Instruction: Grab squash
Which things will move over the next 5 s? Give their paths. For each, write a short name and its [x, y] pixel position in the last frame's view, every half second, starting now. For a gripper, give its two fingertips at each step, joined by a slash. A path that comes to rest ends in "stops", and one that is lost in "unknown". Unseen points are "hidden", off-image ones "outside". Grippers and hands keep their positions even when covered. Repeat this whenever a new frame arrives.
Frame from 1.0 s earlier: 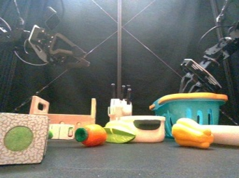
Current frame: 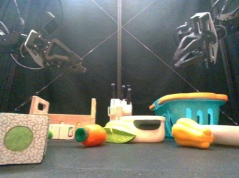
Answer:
yellow toy squash: [192, 133] [192, 133] [192, 133] [192, 133] [192, 133] [192, 133] [190, 134] [187, 134] [179, 134] [170, 133] [167, 133]
robot's left gripper: [84, 66]/[80, 59] [82, 70]/[79, 61] [82, 70]/[79, 61] [82, 70]/[79, 62] [81, 71]/[78, 63] stops
robot's right gripper: [176, 51]/[179, 65] [172, 48]/[176, 64] [173, 51]/[179, 66] [186, 65]/[194, 78] [184, 89]/[191, 98] [180, 103]/[191, 112] [184, 116]/[195, 121] [180, 123]/[191, 126] [177, 125]/[187, 127] [171, 119]/[178, 121] [165, 116]/[172, 118]

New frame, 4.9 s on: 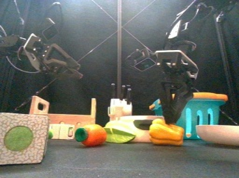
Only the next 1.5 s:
robot's right gripper: [165, 116]/[172, 118] [163, 111]/[171, 113] [160, 124]/[168, 124] [160, 130]/[167, 130]

